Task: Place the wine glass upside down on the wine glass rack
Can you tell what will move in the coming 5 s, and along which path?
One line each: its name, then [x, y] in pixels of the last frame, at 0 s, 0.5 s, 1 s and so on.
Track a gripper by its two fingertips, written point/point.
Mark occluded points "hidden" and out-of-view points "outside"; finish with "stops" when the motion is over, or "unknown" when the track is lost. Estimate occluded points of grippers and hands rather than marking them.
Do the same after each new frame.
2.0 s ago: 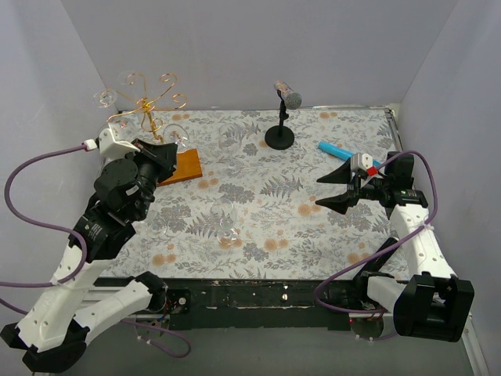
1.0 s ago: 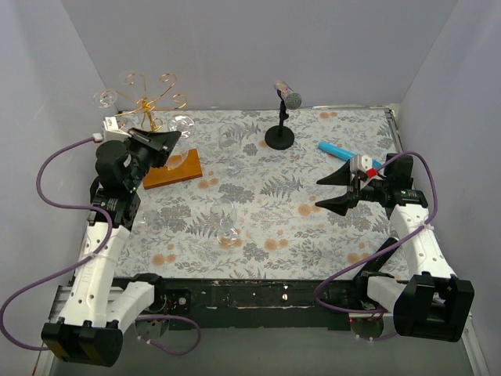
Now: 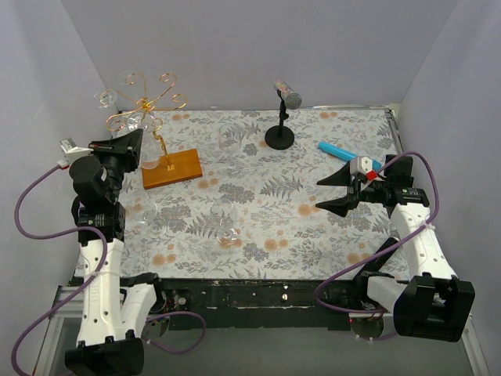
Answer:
clear wine glass: [148, 145] [139, 143] [132, 137] [129, 133] [123, 130] [120, 126] [123, 133] [126, 140] [129, 146] stops
robot's left gripper: [139, 131]/[139, 129] [130, 126]/[130, 124] [122, 121]/[122, 119] [120, 118]/[120, 116] [113, 116]/[112, 115] [110, 116]/[110, 114] [111, 124]/[111, 122] [117, 130]/[117, 128] [119, 130]/[118, 126] [122, 136]/[120, 128] [136, 148]/[133, 129]

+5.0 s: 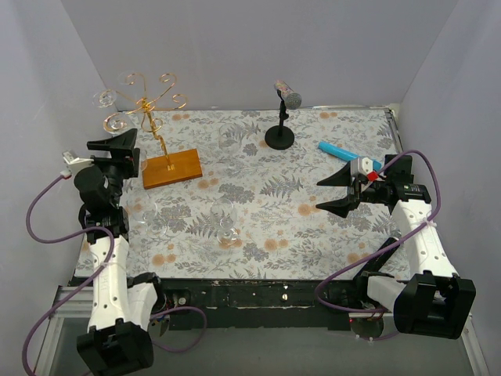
robot's left gripper: [137, 148]/[134, 129] [163, 158]/[162, 136] [172, 164]/[182, 150] [164, 168]/[186, 161] [159, 175]/[184, 168] [158, 180]/[182, 171] [159, 183]/[182, 173] [156, 187]/[181, 176] [155, 188]/[180, 176] [153, 187]/[178, 175] [149, 189]/[176, 176]

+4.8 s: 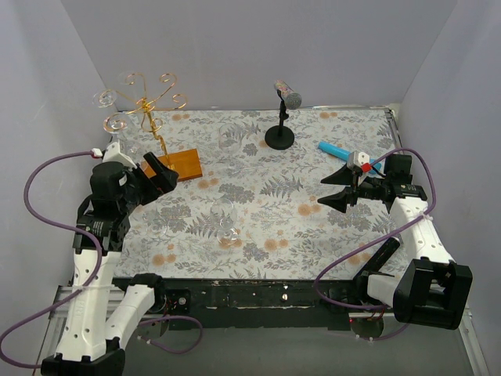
clear wine glass: [147, 214] [147, 214] [147, 214] [147, 214] [149, 214] [154, 213] [163, 208] [173, 199] [187, 193] [200, 191] [219, 188]
robot's left gripper: [150, 186]/[176, 173] [141, 189]/[166, 176] [144, 192]/[155, 187] [147, 195]/[154, 192] [150, 195]/[153, 193] [154, 195]/[156, 194] [164, 192]/[165, 191] [172, 183]/[173, 182] [185, 178]/[186, 178] [199, 176]/[200, 175] [218, 172]/[220, 171]

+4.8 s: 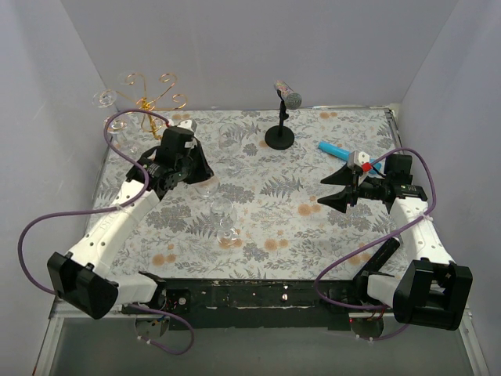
clear wine glass: [210, 188] [238, 187] [258, 187] [268, 187] [273, 186] [275, 186] [276, 187] [276, 189] [278, 190] [283, 191] [287, 195]
robot's left gripper: [211, 173]/[212, 173] [243, 169]/[244, 168] [266, 169]/[267, 169] [274, 170]/[276, 171] [282, 174]/[283, 174] [279, 173]/[280, 174] [272, 171]/[283, 171] [237, 158]/[265, 157] [209, 158]/[237, 156] [203, 162]/[231, 160] [202, 162]/[230, 161]
robot's right gripper: [317, 199]/[321, 181] [297, 204]/[300, 193] [285, 203]/[292, 202] [283, 203]/[290, 205] [284, 203]/[287, 204] [288, 202]/[288, 202] [288, 198]/[288, 198] [288, 197]/[288, 197] [294, 194]/[294, 194] [307, 187]/[307, 187] [313, 186]/[313, 186]

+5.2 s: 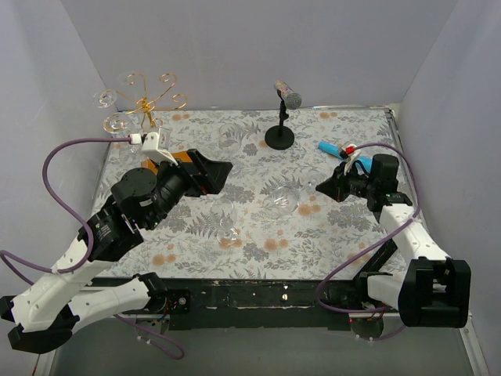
clear wine glass: [290, 197] [297, 201] [308, 200] [316, 195] [318, 192] [316, 186] [313, 183] [311, 181] [307, 181] [302, 184] [298, 186]
robot's left gripper: [203, 163]/[231, 162] [210, 164]/[236, 164] [228, 167]/[250, 170] [246, 171]/[264, 174] [256, 174]/[273, 176] [266, 178]/[282, 180] [269, 182]/[280, 181] [273, 178]/[279, 173] [288, 183]/[294, 171] [292, 181]/[296, 172] [295, 178]/[296, 176]
robot's right gripper: [317, 186]/[317, 186] [327, 179]/[327, 179] [336, 168]/[336, 168] [342, 157]/[342, 157] [337, 154]/[337, 154] [330, 152]/[330, 152] [324, 151]/[324, 151] [319, 152]/[319, 152] [315, 158]/[315, 158] [308, 164]/[308, 164] [304, 170]/[304, 170]

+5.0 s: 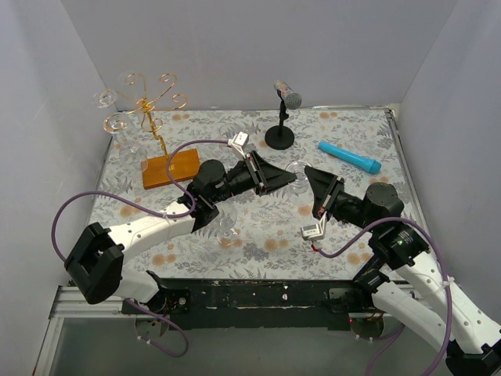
clear wine glass: [297, 186] [296, 186] [280, 183] [265, 178] [249, 166] [225, 156] [202, 147] [187, 140] [174, 139] [169, 139] [167, 138]
robot's left gripper: [295, 178]/[296, 176] [293, 178]/[294, 177] [277, 173]/[278, 172] [260, 169]/[260, 168] [244, 156]/[245, 155] [220, 147]/[221, 146] [197, 128]/[198, 126] [184, 123]/[185, 121] [170, 123]/[170, 121] [165, 123]/[165, 121] [165, 121]/[165, 119]
robot's right gripper: [304, 170]/[304, 170] [304, 173]/[303, 170] [305, 179]/[304, 171] [306, 173]/[307, 157] [297, 164]/[302, 136] [298, 173]/[309, 149] [309, 185]/[322, 166] [309, 188]/[320, 167] stops

